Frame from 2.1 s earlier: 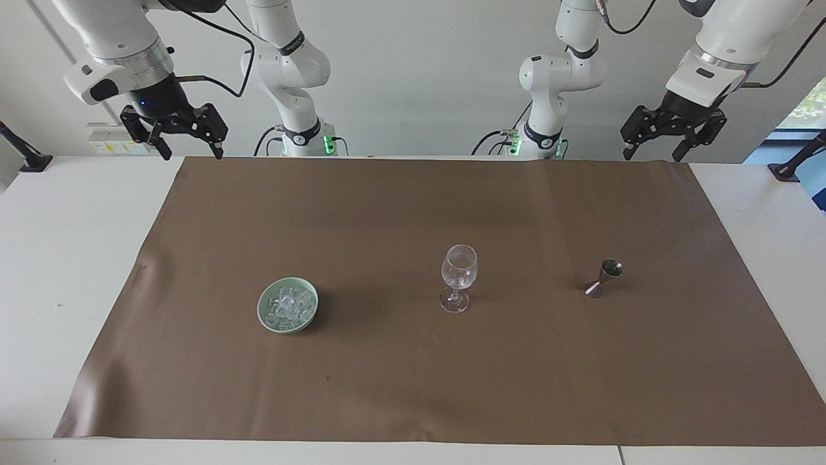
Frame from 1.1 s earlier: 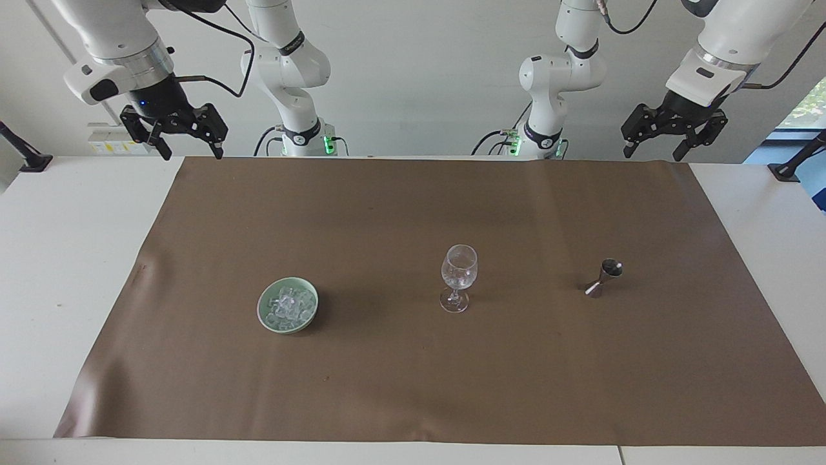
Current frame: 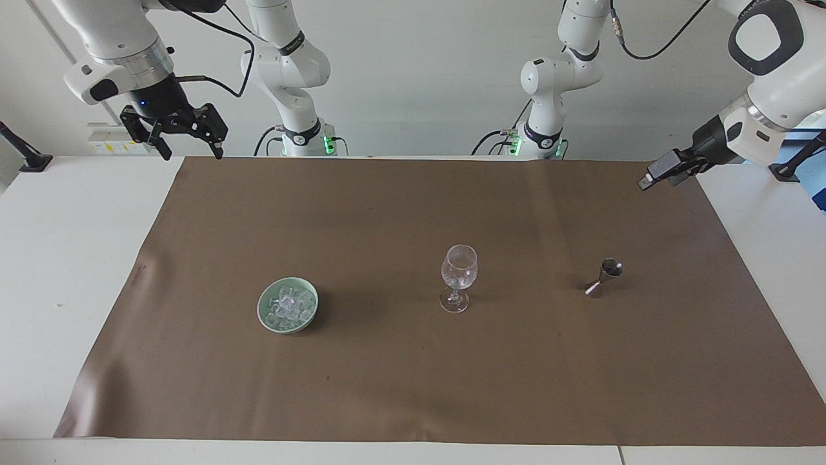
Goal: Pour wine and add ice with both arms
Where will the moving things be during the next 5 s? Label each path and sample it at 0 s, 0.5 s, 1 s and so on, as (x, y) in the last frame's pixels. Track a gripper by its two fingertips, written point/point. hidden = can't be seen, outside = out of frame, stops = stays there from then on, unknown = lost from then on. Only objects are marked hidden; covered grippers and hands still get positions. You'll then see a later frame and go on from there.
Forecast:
robot's left gripper: (643, 186)/(671, 181) (649, 210)/(663, 194) (645, 239)/(648, 214) (647, 260)/(642, 230) (642, 268)/(634, 237) (630, 282)/(620, 250) (622, 289)/(609, 257) (613, 294)/(599, 263) (607, 295)/(594, 265) (600, 289)/(593, 272) (597, 285)/(594, 278)

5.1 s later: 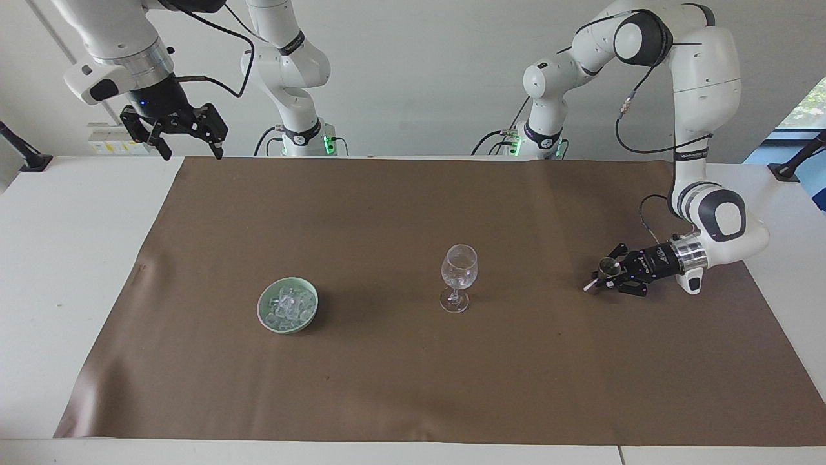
metal jigger: (601, 276) (593, 274) (580, 263) (561, 252) (540, 247) (516, 248) (500, 251) (494, 255) (489, 258) stops
robot's left gripper: (597, 285)/(594, 278) (589, 285)/(586, 277) (578, 275)/(575, 268) (556, 262)/(554, 254) (539, 260)/(536, 252) (509, 259)/(506, 251) (497, 263)/(495, 256) (491, 268)/(489, 260) (490, 269)/(488, 262) (488, 273)/(485, 266) (492, 275)/(489, 270)

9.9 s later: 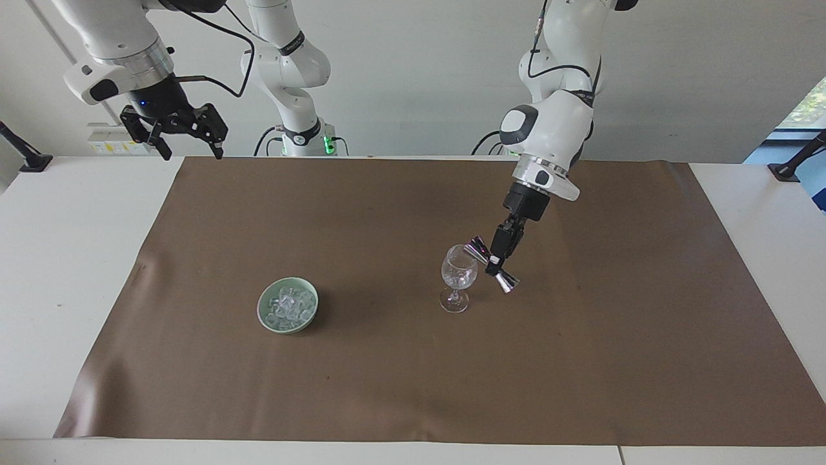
metal jigger: (490, 265) (490, 265) (492, 263) (489, 262) (488, 262) (488, 262) (491, 259) (508, 242) (522, 226) (530, 228) (549, 241)
robot's left gripper: (491, 274)/(493, 274) (490, 274)/(493, 273) (492, 273)/(494, 273) (488, 271)/(490, 272) (487, 271)/(490, 271) (487, 271)/(490, 271) (488, 270)/(491, 269) (505, 253)/(506, 250) (520, 236)/(519, 231) (527, 239)/(525, 232) (546, 253)/(543, 246)
robot's right gripper: (170, 157)/(218, 156) (170, 157)/(218, 156) (170, 157)/(218, 156) (170, 157)/(218, 156) (170, 157)/(218, 156) (170, 157)/(218, 156) (170, 157)/(218, 156) (168, 157)/(216, 156) (169, 161)/(217, 161) (195, 199)/(240, 200) (222, 241)/(261, 247)

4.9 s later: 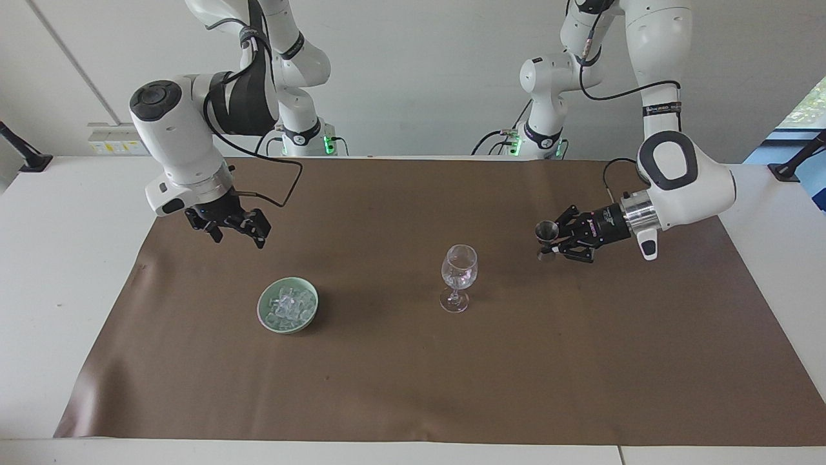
metal jigger: (546, 239) (569, 252) (596, 269) (612, 280) (614, 285) (612, 285) stops
clear ice cube: (287, 301) (287, 301) (287, 301) (287, 301) (287, 301) (287, 301) (287, 301) (285, 302) (283, 302) (331, 278) (403, 243)
robot's left gripper: (543, 252)/(541, 244) (562, 263)/(559, 255) (591, 284)/(588, 276) (607, 294)/(603, 286) (606, 295)/(603, 287) (605, 296)/(602, 288) (605, 298)/(601, 290) (604, 298)/(600, 290) (605, 301)/(599, 287) (611, 305)/(598, 276) (618, 301)/(606, 268)
robot's right gripper: (221, 240)/(261, 245) (238, 259)/(276, 267) (253, 285)/(289, 292) (268, 286)/(303, 295) (271, 289)/(301, 296) (274, 295)/(301, 302) (277, 299)/(299, 304) (282, 301)/(294, 304) (282, 302)/(291, 305) (320, 283)/(331, 284) (399, 244)/(411, 242)

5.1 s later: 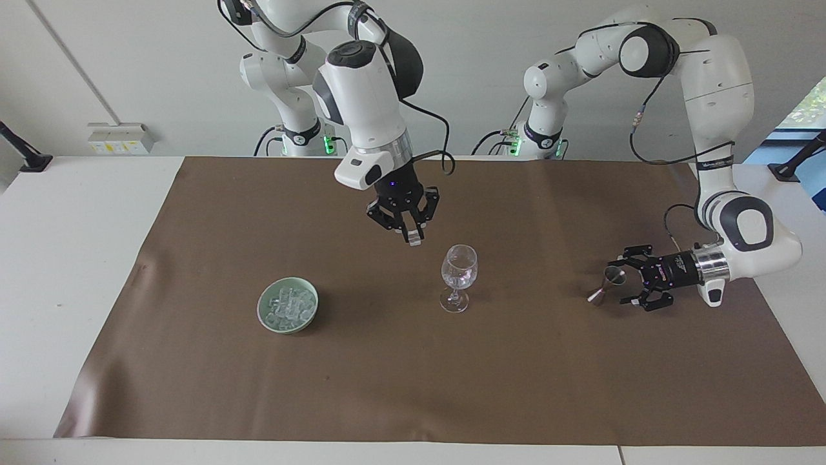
clear ice cube: (414, 238) (444, 231) (459, 230) (458, 243) (458, 246) (460, 247) (460, 251) (460, 251) (460, 253) (460, 264) (460, 276)
robot's left gripper: (621, 301)/(610, 268) (652, 299)/(642, 267) (678, 288)/(669, 260) (696, 264)/(694, 240) (694, 250)/(703, 233) (692, 241)/(717, 230) (666, 232)/(708, 228) (644, 204)/(693, 203) (634, 180)/(682, 180) (629, 170)/(676, 172) (626, 170)/(672, 172)
robot's right gripper: (409, 240)/(420, 237) (455, 225)/(466, 221) (454, 234)/(465, 230) (453, 246)/(464, 243) (453, 249)/(464, 245) stops

